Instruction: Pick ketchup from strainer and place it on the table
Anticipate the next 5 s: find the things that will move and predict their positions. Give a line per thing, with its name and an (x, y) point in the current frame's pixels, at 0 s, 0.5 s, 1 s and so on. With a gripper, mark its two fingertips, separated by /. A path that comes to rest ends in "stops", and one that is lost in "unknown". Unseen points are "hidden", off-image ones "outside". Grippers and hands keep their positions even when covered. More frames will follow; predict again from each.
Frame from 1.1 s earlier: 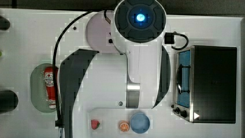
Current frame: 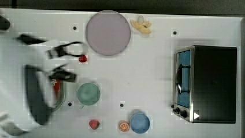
red ketchup bottle: (52, 86) (52, 86) (52, 86) (52, 86) (52, 85) (51, 83) (38, 78) (46, 65) hidden hidden (140, 63)
gripper: (68, 77)/(45, 69) (36, 98)/(14, 98) (39, 91)/(20, 92) (54, 89)/(37, 90) (59, 91)/(45, 91) (56, 88)/(45, 88) (41, 86)/(27, 83) (43, 78)/(28, 76) (98, 59)/(86, 54) (146, 59)/(134, 52) (141, 74)/(130, 69)

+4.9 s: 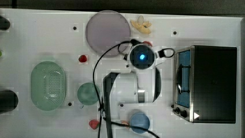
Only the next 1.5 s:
red ketchup bottle: (140, 63) hidden hidden (127, 82)
gripper: (144, 68)/(133, 63) (133, 81)/(122, 77) (136, 83)/(120, 78) (140, 70)/(124, 61)

